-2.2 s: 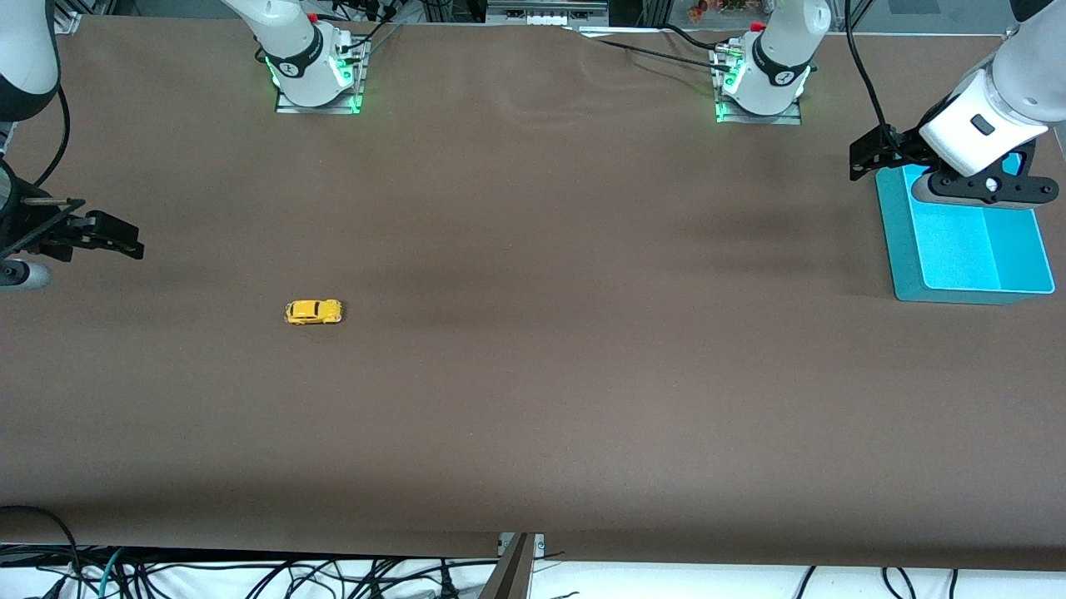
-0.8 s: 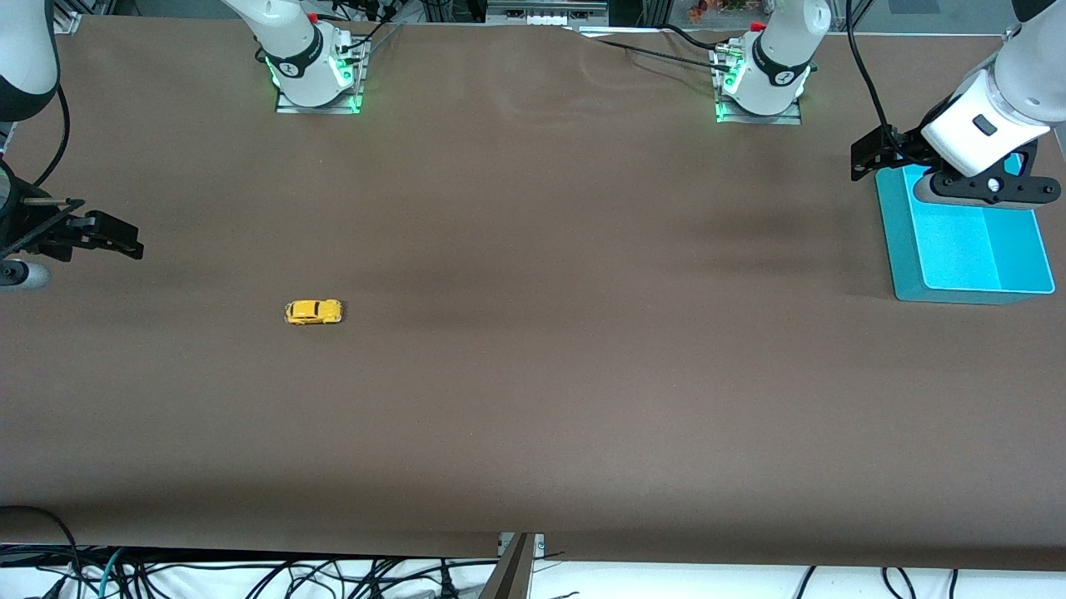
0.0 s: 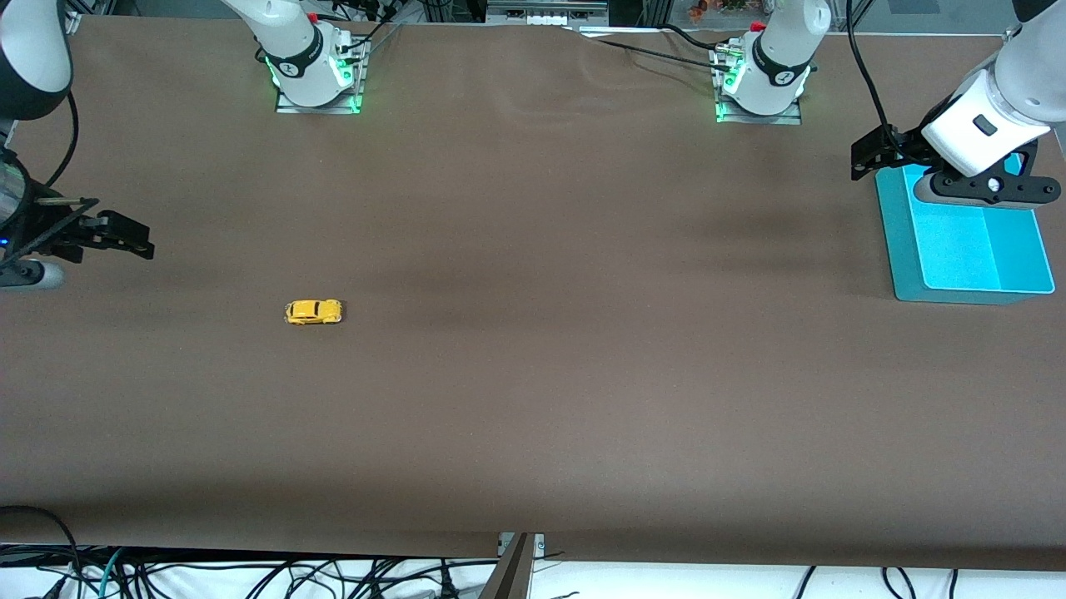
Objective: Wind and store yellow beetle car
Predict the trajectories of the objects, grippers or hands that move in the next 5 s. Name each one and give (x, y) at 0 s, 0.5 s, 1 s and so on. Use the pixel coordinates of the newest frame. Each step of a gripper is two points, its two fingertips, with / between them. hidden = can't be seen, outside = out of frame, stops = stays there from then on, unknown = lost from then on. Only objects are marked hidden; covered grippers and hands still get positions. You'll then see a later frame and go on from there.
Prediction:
yellow beetle toy car: (313, 311) (313, 311) (313, 311) (313, 311) (313, 311) (313, 311) (313, 311) (314, 312) (316, 314) (283, 315) (233, 314)
robot's right gripper: (83, 256)/(148, 252) (143, 259)/(206, 249) (206, 262)/(261, 238) (247, 303)/(279, 261) (272, 316)/(287, 273) (286, 321)/(294, 280) (292, 331)/(298, 291) (299, 328)/(302, 301) (301, 324)/(303, 306) (279, 326)/(282, 308) (207, 319)/(213, 302)

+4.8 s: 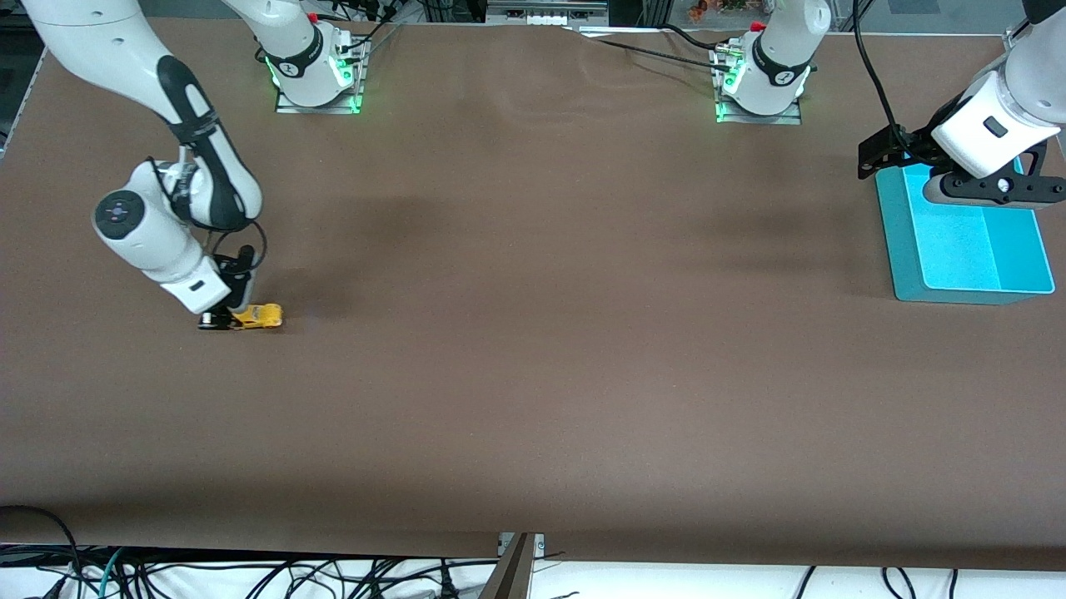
yellow beetle toy car: (253, 316) (200, 310) (198, 310) (256, 310) (414, 312) (567, 314) (652, 313) (675, 313) stops
robot's left gripper: (862, 172)/(929, 176) (862, 172)/(928, 177) (863, 172)/(930, 177) (862, 172)/(928, 177) (862, 172)/(928, 177) (862, 172)/(928, 177) (862, 172)/(928, 177) (863, 172)/(929, 177) (854, 173)/(920, 179) (788, 224)/(847, 233) (720, 275)/(768, 295)
robot's right gripper: (233, 324)/(238, 306) (181, 317)/(187, 299) (180, 317)/(187, 298) (182, 338)/(194, 298) (176, 343)/(188, 302) (176, 353)/(190, 310) (165, 349)/(195, 303) (169, 320)/(220, 287) (173, 293)/(232, 282) (92, 286)/(156, 284) (35, 264)/(105, 267)

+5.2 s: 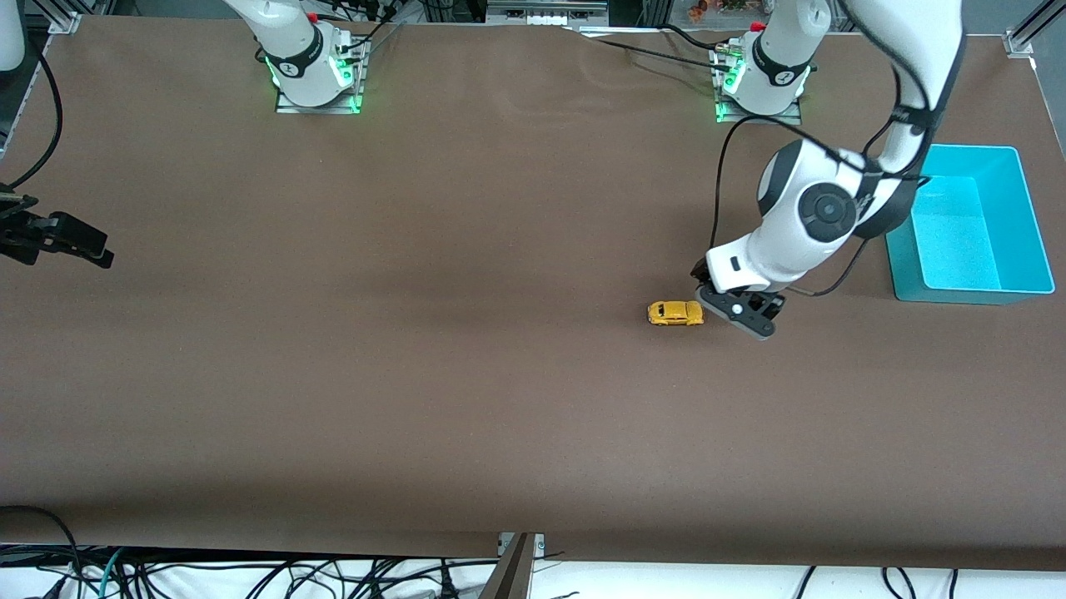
yellow beetle toy car: (675, 313) (675, 313) (679, 317) (682, 321) (776, 274) (885, 218) (918, 200) (927, 191) (942, 177) (951, 170) (952, 175)
robot's left gripper: (702, 286)/(745, 312) (665, 290)/(687, 328) (675, 298)/(691, 333) (680, 307)/(688, 326) (782, 258)/(794, 279) (904, 194)/(915, 215) (931, 192)/(933, 214) (940, 187)/(935, 207) (961, 172)/(956, 193) (970, 162)/(964, 183) (981, 164)/(977, 185)
robot's right gripper: (38, 258)/(107, 261) (49, 250)/(117, 252) (57, 252)/(124, 253) stops

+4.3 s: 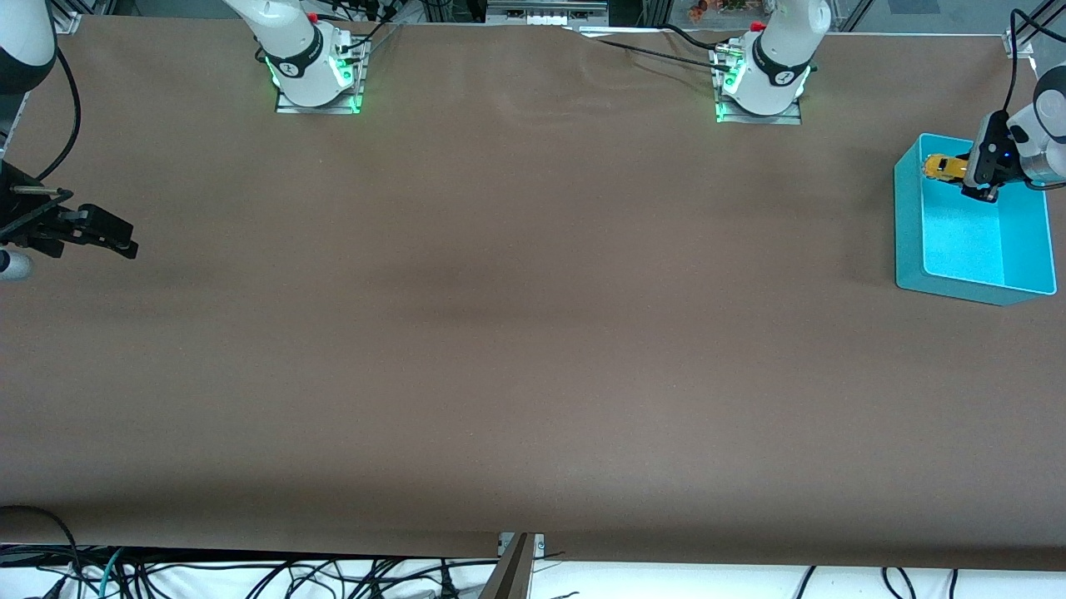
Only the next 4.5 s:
yellow beetle toy car: (951, 168) (952, 173) (953, 178) (949, 182) (944, 186) stops
robot's left gripper: (965, 164)/(959, 185) (979, 160)/(974, 181) (975, 172)/(970, 192) (945, 184)/(944, 203) (946, 175)/(945, 208) (974, 197)/(974, 239) (981, 202)/(1011, 247) (934, 201)/(994, 232) (885, 191)/(950, 202) (887, 193)/(952, 198)

